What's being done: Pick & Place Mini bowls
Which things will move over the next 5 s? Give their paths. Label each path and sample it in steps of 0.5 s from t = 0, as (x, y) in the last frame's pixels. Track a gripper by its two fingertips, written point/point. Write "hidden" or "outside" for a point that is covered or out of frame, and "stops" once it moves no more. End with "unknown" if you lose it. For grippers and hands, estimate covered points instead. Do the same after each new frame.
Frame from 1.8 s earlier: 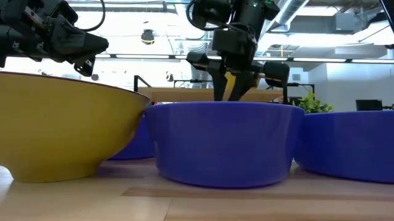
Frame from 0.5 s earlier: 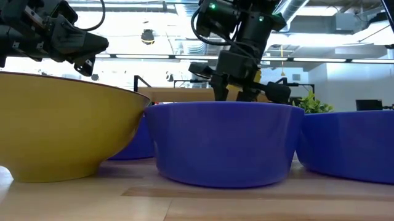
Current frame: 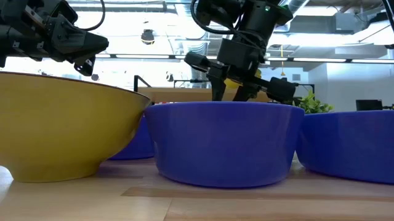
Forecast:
yellow mini bowl: hidden hidden hidden hidden hidden hidden (173, 86) (167, 32) (183, 29) (199, 26) (217, 32)
robot's right gripper: (222, 124)/(214, 120) (218, 123)/(210, 120) (217, 123)/(210, 120) (219, 130)/(213, 127) (212, 127)/(211, 126) (212, 123)/(211, 123) (202, 87)/(202, 87) (198, 27)/(198, 27) outside (207, 18)/(207, 18) (232, 29)/(232, 29)

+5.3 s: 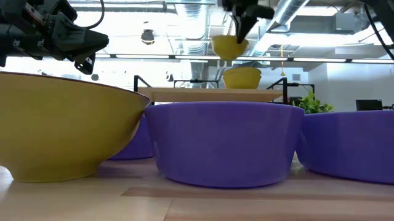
yellow mini bowl: (230, 47) (243, 58) (243, 70) stops
robot's left gripper: (106, 35)/(104, 33) (106, 35)/(104, 33) (106, 35)/(104, 33) (106, 35)/(104, 33) (106, 35)/(104, 33) (106, 35)/(104, 33) (106, 35)/(104, 33) (106, 35)/(104, 33) (106, 35)/(104, 33) (107, 21)/(105, 18) outside
robot's right gripper: (239, 43)/(239, 43) (246, 54)/(246, 54) (251, 66)/(251, 66) (247, 63)/(247, 63) (247, 63)/(247, 63) (247, 63)/(247, 63) (247, 62)/(245, 62) (246, 57)/(244, 55) (245, 33)/(243, 32) outside outside

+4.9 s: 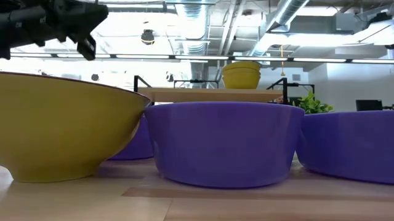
robot's left gripper: (108, 7)/(105, 3) outside outside outside outside outside outside outside outside outside outside
robot's right gripper: outside outside/(286, 2) (294, 1)/(291, 6) outside outside outside outside stops

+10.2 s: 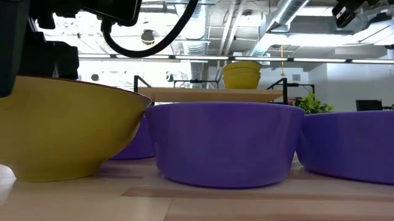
yellow mini bowl: (65, 125) (65, 125) (59, 97) (53, 69) (97, 31) (190, 1) (219, 10) (210, 22) (196, 27) (182, 33) (174, 36)
robot's left gripper: outside outside outside outside outside outside outside outside outside outside (165, 4)/(165, 3)
robot's right gripper: outside outside outside outside outside outside outside (272, 3)/(267, 4) (254, 24)/(244, 23) (229, 20)/(214, 15) (220, 23)/(206, 19)

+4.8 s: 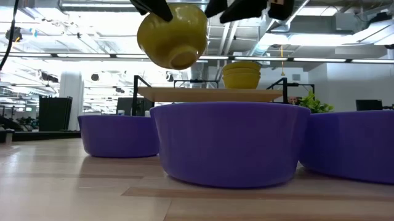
yellow mini bowl: (173, 36) (176, 35) (178, 34) (180, 35) (176, 46) (175, 47) (176, 46) (179, 42) (183, 42) (188, 42) (195, 36)
robot's left gripper: (164, 2)/(163, 2) (168, 2)/(168, 2) outside (172, 5)/(172, 4) (171, 18)/(171, 18) (170, 18)/(169, 18) (169, 17)/(169, 17) (179, 12)/(178, 8) outside outside outside
robot's right gripper: (222, 21)/(208, 16) (215, 26)/(201, 21) (210, 38)/(198, 34) (209, 39)/(198, 35) (211, 38)/(200, 34) (203, 56)/(197, 54) (202, 50)/(200, 49) (201, 49)/(201, 49) (204, 49)/(204, 49) (208, 58)/(208, 58) (212, 39)/(212, 39)

